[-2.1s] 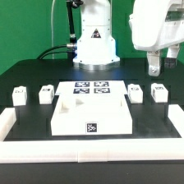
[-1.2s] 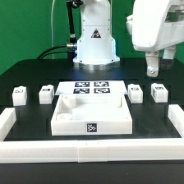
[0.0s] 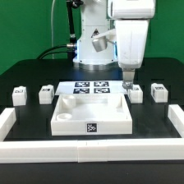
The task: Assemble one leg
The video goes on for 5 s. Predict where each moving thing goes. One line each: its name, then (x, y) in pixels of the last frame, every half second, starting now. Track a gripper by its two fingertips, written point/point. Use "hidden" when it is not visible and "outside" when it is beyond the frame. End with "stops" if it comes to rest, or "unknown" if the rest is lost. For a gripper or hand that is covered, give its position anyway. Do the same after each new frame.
white square tabletop: (92, 114) (92, 114) (92, 114) (92, 114) (92, 114) (93, 114) (97, 115) (115, 120) (139, 122) stops
gripper: (127, 87)/(126, 80) (105, 91)/(104, 84) (103, 92)/(103, 85) (88, 102)/(87, 92) (88, 105)/(87, 96) (88, 101)/(87, 99) (87, 101)/(87, 100) (109, 106)/(108, 105) (126, 108)/(126, 107) (127, 112)/(124, 104) (128, 113)/(124, 102)

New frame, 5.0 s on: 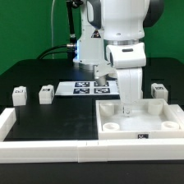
gripper: (128, 113)/(124, 102) (131, 95)/(130, 86) (131, 91)/(134, 83) (127, 92)/(145, 85) (141, 87)/(166, 84) (148, 87)/(173, 84) (145, 86)/(169, 84) (144, 84)/(167, 83) (148, 84)/(172, 82) (146, 88)/(169, 86) (152, 88)/(164, 87)

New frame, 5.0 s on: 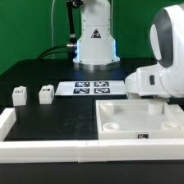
white table leg with markers: (160, 93) (160, 84) (159, 76) (162, 72) (159, 66) (160, 68) (164, 72) (167, 81) (170, 88) (174, 95) (175, 99)
gripper: (152, 88)/(164, 87) (153, 87)/(163, 86) (150, 66)/(161, 65) (154, 71)/(165, 70) (149, 67)/(161, 66) (152, 71)/(164, 69) (153, 75)/(166, 73) (158, 90)/(171, 88) (164, 96)/(178, 94) (164, 101)/(178, 98) (163, 105)/(178, 102)

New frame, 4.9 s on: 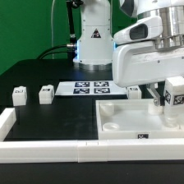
white table leg with markers: (175, 98) (174, 103) (172, 107) (172, 107) (172, 107) (170, 106) (170, 106) (169, 107) (168, 107) (168, 107) (170, 108)
gripper: (163, 104)/(178, 101) (162, 108)/(176, 105) (161, 114)/(175, 111) (153, 115)/(182, 110) (151, 108)/(182, 102) (152, 102)/(182, 96) (152, 104)/(180, 99) (159, 103)/(174, 100) (160, 102)/(176, 101) (164, 101)/(176, 103) (162, 100)/outside

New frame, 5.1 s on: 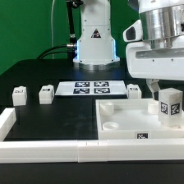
gripper: (162, 100)/outside (155, 103)/outside (153, 105)/outside (161, 103)/(177, 101) (162, 102)/(178, 102) (167, 101)/(178, 103) (166, 100)/(182, 104) (158, 101)/outside (155, 103)/outside (163, 103)/(178, 101) (162, 102)/(178, 101)

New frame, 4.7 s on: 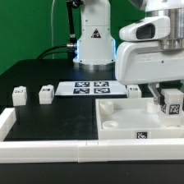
gripper: (163, 103)/(177, 101) (163, 103)/(179, 103) (166, 102)/(178, 104) (171, 101)/(177, 104) (160, 100)/outside (155, 102)/outside (158, 103)/(180, 102) (161, 103)/(177, 102) (163, 102)/(176, 104) (169, 101)/(175, 106) (168, 100)/(179, 107)

